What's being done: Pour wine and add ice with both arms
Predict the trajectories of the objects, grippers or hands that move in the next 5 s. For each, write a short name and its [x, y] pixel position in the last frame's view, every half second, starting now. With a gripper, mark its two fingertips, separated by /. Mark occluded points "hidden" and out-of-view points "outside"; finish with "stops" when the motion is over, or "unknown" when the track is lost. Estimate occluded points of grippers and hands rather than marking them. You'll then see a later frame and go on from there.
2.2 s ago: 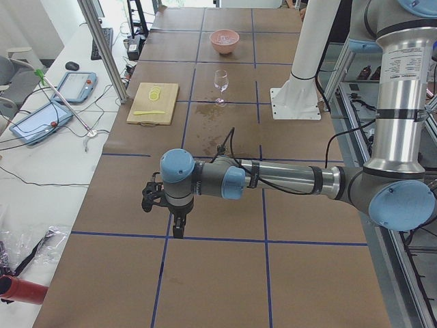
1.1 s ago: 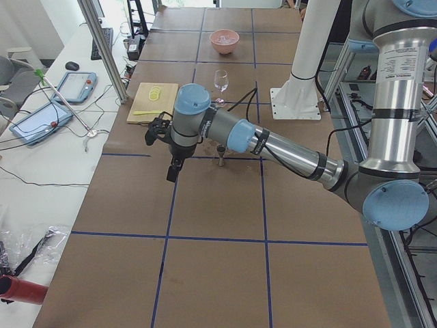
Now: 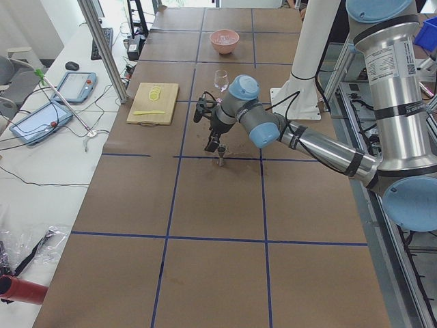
robot's left gripper: [207, 150]/[212, 131] [222, 145]/[224, 127] [235, 149]/[233, 132] [240, 151]/[237, 135] [234, 159]/[232, 144] [229, 160]/[228, 146] [226, 163]/[225, 149] [225, 163]/[224, 149] [222, 162]/[220, 148] [220, 163]/[218, 150] [219, 162]/[218, 151]

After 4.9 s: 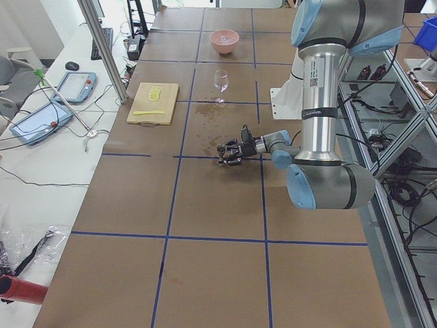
steel jigger: [221, 155] [221, 154] [220, 154] [219, 153] [216, 149] [213, 140] [210, 130] [207, 119] [207, 110] [207, 100] [210, 87]
robot's left gripper: [219, 162]/[218, 151] [218, 161]/[217, 152] [217, 160]/[216, 154] [216, 157]/[215, 153] [212, 152]/[211, 148] [208, 142]/[207, 139] [204, 131]/[204, 127] [202, 124]/[202, 120] [201, 115]/[202, 112] [202, 103]/[203, 100] [204, 91]/[205, 88]

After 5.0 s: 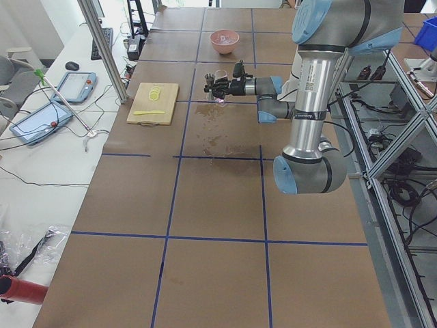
steel jigger: [210, 87] [213, 80] [216, 76] [219, 73] [222, 71] [223, 72] [224, 74] [223, 74] [222, 73] stops
robot's left gripper: [204, 90]/[205, 88] [208, 84]/[209, 81] [208, 77]/[209, 75] [213, 74]/[214, 72] [217, 72]/[218, 70] [220, 76]/[221, 74] [220, 76]/[221, 76] [219, 76]/[220, 77] [216, 75]/[217, 76] [212, 76]/[213, 78] [211, 75]/[213, 77]

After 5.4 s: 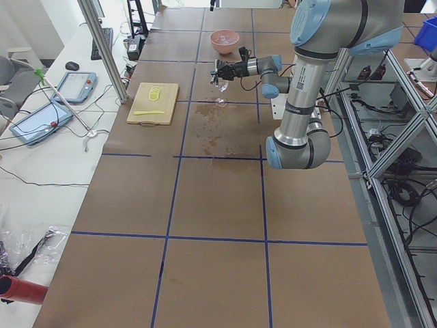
steel jigger: [217, 72] [217, 71] [217, 69] [217, 68] [218, 67] [218, 66] [217, 70] [216, 74] [214, 85] [210, 104] [208, 114]
robot's left gripper: [211, 74]/[213, 76] [211, 71]/[213, 74] [211, 70]/[213, 73] [212, 69]/[213, 73] [213, 68]/[214, 71] [213, 67]/[214, 69] [212, 69]/[214, 69] [211, 74]/[212, 73] [207, 87]/[209, 86] [204, 105]/[206, 104] [201, 116]/[203, 114]
robot's right gripper: [212, 11]/[213, 6] [212, 11]/[213, 7] [212, 11]/[213, 7] [212, 11]/[213, 7] [212, 12]/[213, 7] [212, 12]/[213, 7] [212, 12]/[213, 7] [213, 13]/[214, 8] [213, 13]/[214, 8] [214, 15]/[215, 10] [219, 23]/[219, 18]

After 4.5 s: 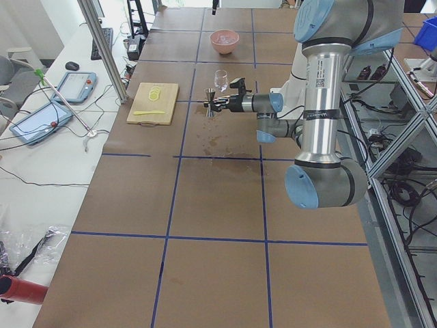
steel jigger: [210, 103] [208, 113] [206, 121] [204, 122] [203, 124] [203, 124] [203, 124] [203, 124] [203, 126] [204, 129] [206, 137]
robot's left gripper: [205, 105]/[207, 103] [201, 115]/[203, 113] [200, 125]/[202, 122] [197, 131]/[199, 127] [197, 129]/[199, 126] [198, 129]/[200, 125] [199, 129]/[200, 125] [199, 129]/[201, 126] [199, 129]/[201, 125] [198, 136]/[200, 132] [197, 149]/[198, 145]
robot's right gripper: [214, 15]/[215, 10] [218, 23]/[219, 17] [222, 31]/[222, 24] [223, 35]/[223, 28] [221, 38]/[222, 31] [223, 41]/[223, 35] [224, 42]/[224, 36] [224, 42]/[224, 37] [224, 40]/[224, 39] [224, 36]/[224, 34] [224, 33]/[224, 32]

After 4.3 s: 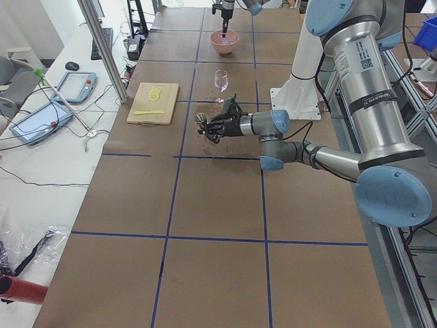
steel jigger: [203, 126] [205, 134] [208, 142] [211, 147] [214, 149] [218, 150] [219, 151] [220, 151] stops
robot's left gripper: [199, 131]/[200, 128] [197, 145]/[198, 141] [201, 150]/[201, 146] [208, 152]/[208, 148] [210, 153]/[210, 149] [214, 154]/[214, 151] [215, 154]/[215, 151] [215, 154]/[215, 151] [215, 155]/[215, 151] [215, 157]/[215, 150] [217, 161]/[218, 147]
robot's right gripper: [224, 38]/[224, 36] [224, 34]/[224, 33] [224, 32]/[224, 31] [224, 30]/[224, 29] [223, 28]/[223, 27] stops

